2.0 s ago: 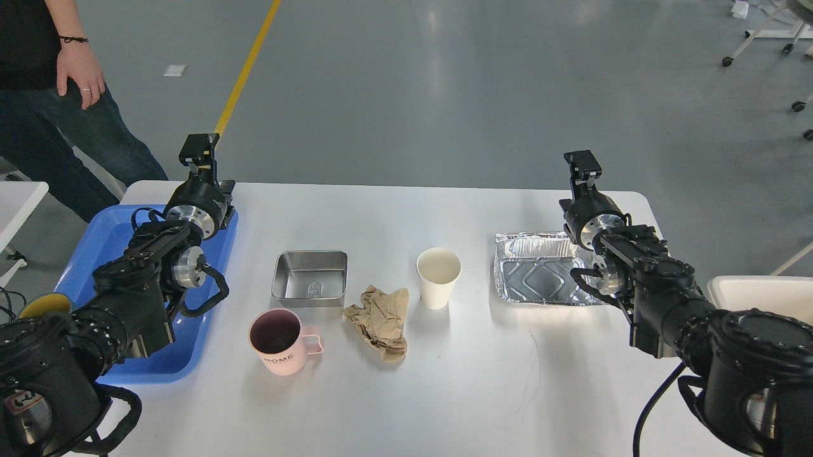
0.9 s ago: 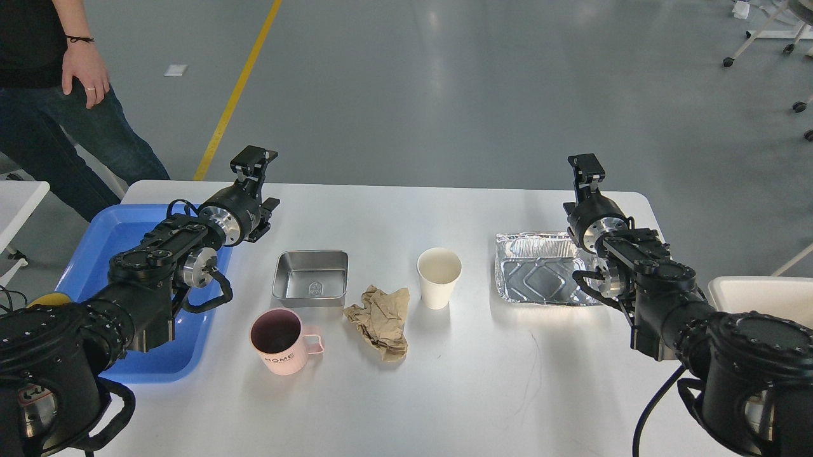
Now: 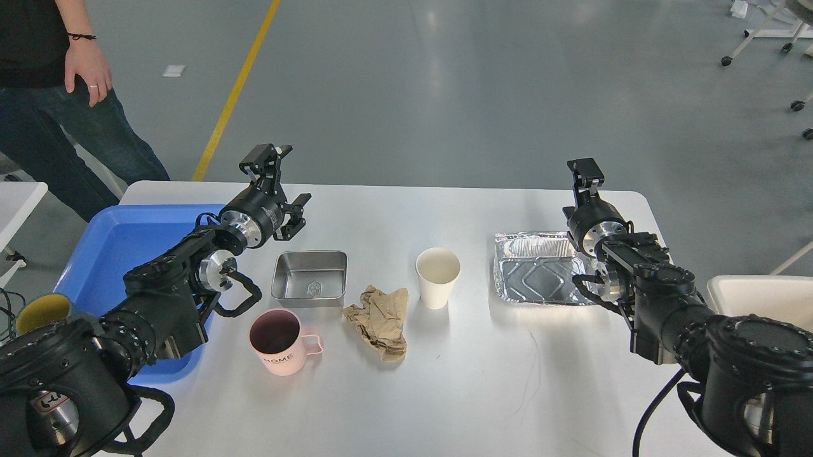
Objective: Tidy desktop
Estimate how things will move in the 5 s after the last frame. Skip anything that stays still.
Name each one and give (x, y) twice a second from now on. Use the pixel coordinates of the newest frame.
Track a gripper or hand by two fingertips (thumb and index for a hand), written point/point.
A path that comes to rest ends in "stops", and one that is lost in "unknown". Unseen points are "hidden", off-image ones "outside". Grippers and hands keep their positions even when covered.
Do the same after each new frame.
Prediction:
hand on the left: outside outside outside outside outside outside outside outside outside (53, 48)/(49, 63) (72, 34)/(70, 48)
hand on the right: (70, 91)/(91, 105) (86, 81)/(108, 94) (82, 86)/(104, 98) (78, 90)/(100, 103) (76, 95)/(98, 109) (90, 96)/(109, 110) (114, 95)/(132, 109) (128, 81)/(146, 93) (143, 65)/(161, 79) (186, 60)/(201, 75) (216, 56)/(230, 68)
robot's left gripper: (289, 149)/(306, 193) (238, 182)/(233, 225) (147, 199)/(126, 239) (120, 244)/(87, 279) (42, 280)/outside (31, 252)/outside (31, 233)/outside (32, 230)/outside (28, 253)/outside (159, 273)/(109, 294) (216, 304)/(166, 318)

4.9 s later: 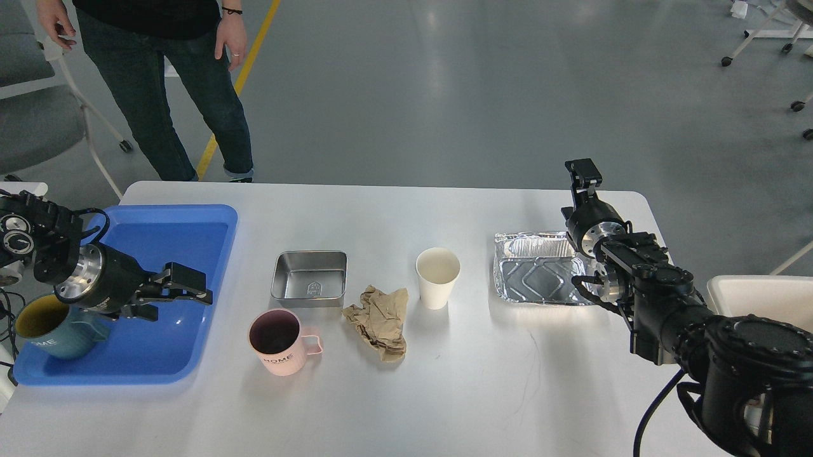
hand on the right: (217, 57)/(232, 69) (210, 53)/(223, 67) (205, 47)/(217, 60) (193, 49)/(207, 62) (194, 49)/(207, 62) (204, 49)/(216, 61) (218, 50)/(229, 61) (228, 52)/(238, 64) (217, 50)/(228, 62) (206, 48)/(217, 59) (198, 44)/(210, 57)
robot's left gripper: (209, 297)/(159, 312) (252, 312)/(205, 327) (262, 323)/(215, 338) (274, 324)/(228, 338) (274, 328)/(228, 342) (274, 328)/(227, 342) (273, 334)/(227, 349) (273, 336)/(227, 352) (276, 333)/(239, 346) (256, 348)/(246, 351) (255, 352)/(255, 352)
robot's right gripper: (569, 162)/(566, 204) (570, 161)/(567, 203) (572, 161)/(569, 203) (576, 163)/(573, 206) (577, 163)/(573, 205) (576, 160)/(570, 202) (576, 153)/(560, 195) (584, 151)/(565, 193) (587, 153)/(568, 195) stops

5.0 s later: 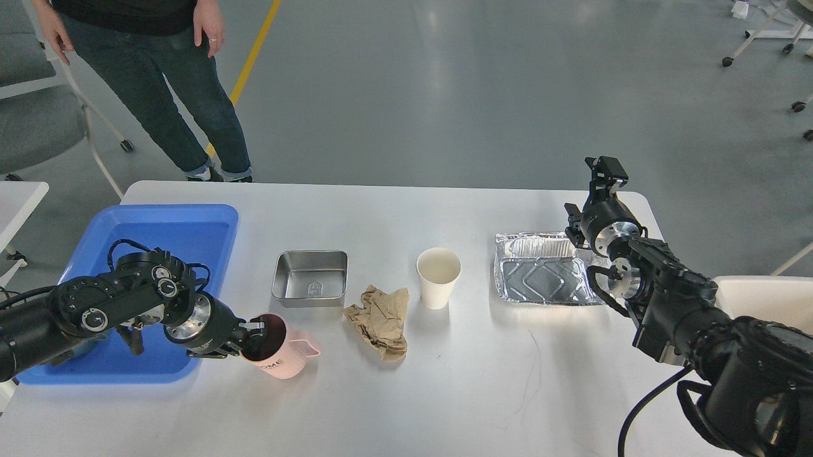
pink mug: (276, 347) (265, 343) (206, 301) (60, 149) (68, 190) (93, 276) (113, 312) (127, 319) (141, 320) (153, 329) (151, 331)
hand on the left: (71, 49)/(69, 63) outside outside (72, 57)/(67, 72) (70, 57)/(66, 71) (63, 55)/(60, 69) (42, 54)/(35, 70) outside outside outside outside
hand on the right: (198, 44)/(210, 57) (194, 44)/(206, 56) (181, 39)/(195, 53) (169, 29)/(185, 46) (136, 28)/(146, 46) (122, 30)/(129, 42) (122, 30)/(127, 43) (157, 28)/(164, 43) (214, 18)/(221, 37) outside outside
robot's left gripper: (255, 352)/(255, 352) (246, 351)/(246, 351) (182, 307)/(182, 307) (26, 159)/(26, 159) (12, 184)/(12, 184) (66, 291)/(66, 291) (79, 323)/(79, 323) (104, 329)/(104, 329) (109, 330)/(109, 330) (129, 340)/(129, 340) (122, 342)/(121, 342)
robot's right gripper: (588, 158)/(569, 200) (594, 158)/(575, 199) (603, 155)/(584, 197) (605, 155)/(587, 197) (609, 149)/(590, 192) (608, 149)/(589, 191) (608, 153)/(589, 195) stops

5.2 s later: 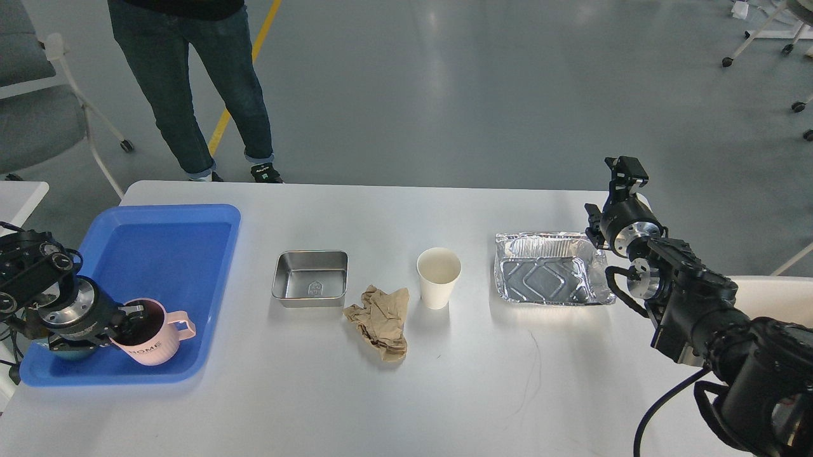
hand on the left: outside outside outside outside outside outside outside outside outside (58, 53)/(53, 62) (92, 40)/(89, 50)
hand on the right: outside outside outside outside outside outside outside outside (220, 9)/(234, 19) (221, 26)/(235, 37) (246, 36)/(257, 48)
robot's left gripper: (124, 340)/(115, 343) (133, 332)/(102, 344) (117, 303)/(57, 326) (135, 257)/(78, 283) (185, 201)/(155, 244) (208, 144)/(222, 196) (226, 158)/(259, 203) (234, 163)/(271, 202) (229, 163)/(266, 201) (217, 162)/(256, 197) (256, 147)/(269, 194)

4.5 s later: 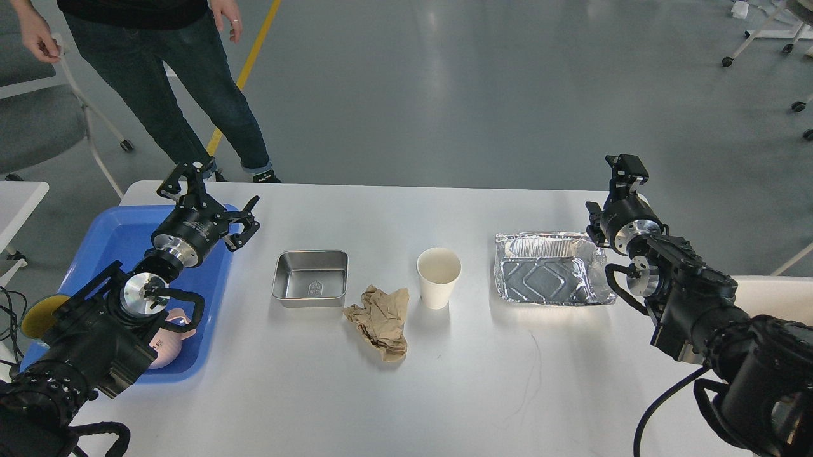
hand on the left: (58, 53)/(53, 62) (94, 39)/(91, 49) (122, 28)/(122, 38) (124, 28)/(124, 38) (124, 27)/(124, 37) (124, 27)/(124, 38) (123, 28)/(123, 39) (119, 25)/(121, 35) (119, 21)/(121, 31) stops
hand on the right: (220, 29)/(234, 41) (247, 36)/(258, 48) (269, 43)/(278, 55) (270, 46)/(278, 59) (271, 47)/(280, 60) (271, 48)/(279, 61) (270, 50)/(278, 63) stops
robot's left gripper: (217, 161)/(256, 197) (256, 147)/(267, 194) (152, 197)/(112, 236) (118, 213)/(67, 246) (208, 239)/(159, 263) (246, 245)/(200, 268) (260, 258)/(216, 281) (260, 264)/(216, 288) (271, 262)/(228, 285) (290, 267)/(248, 289) (291, 274)/(256, 294)
robot's right gripper: (609, 156)/(590, 198) (610, 151)/(591, 194) (611, 153)/(593, 195) (614, 148)/(596, 191) (615, 150)/(597, 193) (621, 152)/(603, 194) (621, 143)/(601, 186) (616, 136)/(592, 178) (618, 131)/(592, 173) (621, 135)/(596, 177) (622, 140)/(597, 182)

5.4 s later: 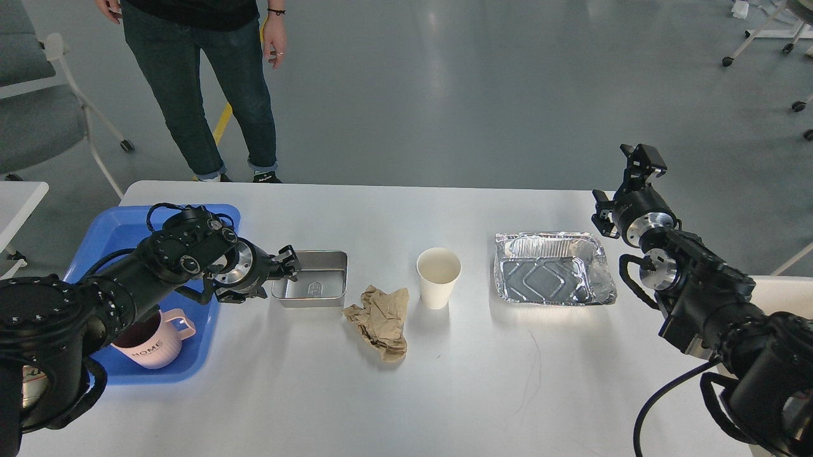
small rectangular steel container: (310, 278) (310, 278) (310, 278) (309, 277) (307, 269) (305, 261) (265, 204) (157, 79) (126, 114) (147, 186) (155, 206)
hand on the left: (121, 14)/(119, 24) (115, 9)/(113, 20) (113, 9)/(111, 21) (116, 11)/(113, 22) (116, 15)/(115, 27) (116, 19)/(116, 31) (114, 22)/(115, 34) (110, 23)/(112, 36) (109, 24)/(112, 37) (107, 25)/(108, 38) (100, 28)/(103, 39)
hand on the right: (267, 56)/(273, 69) (265, 59)/(273, 70) (269, 60)/(276, 72) (267, 59)/(274, 72) (266, 56)/(274, 68) (266, 53)/(273, 65) (263, 51)/(271, 64) (262, 52)/(269, 65) (259, 52)/(268, 63) (254, 50)/(264, 62) (248, 53)/(259, 65)
robot's left gripper: (290, 276)/(263, 291) (285, 288)/(258, 303) (278, 286)/(258, 299) (281, 291)/(272, 296) (277, 295)/(277, 295) (279, 296)/(279, 296) (227, 222)/(227, 222) (95, 92)/(95, 92) (76, 141)/(76, 141) (101, 209)/(101, 209) (116, 233)/(116, 233)

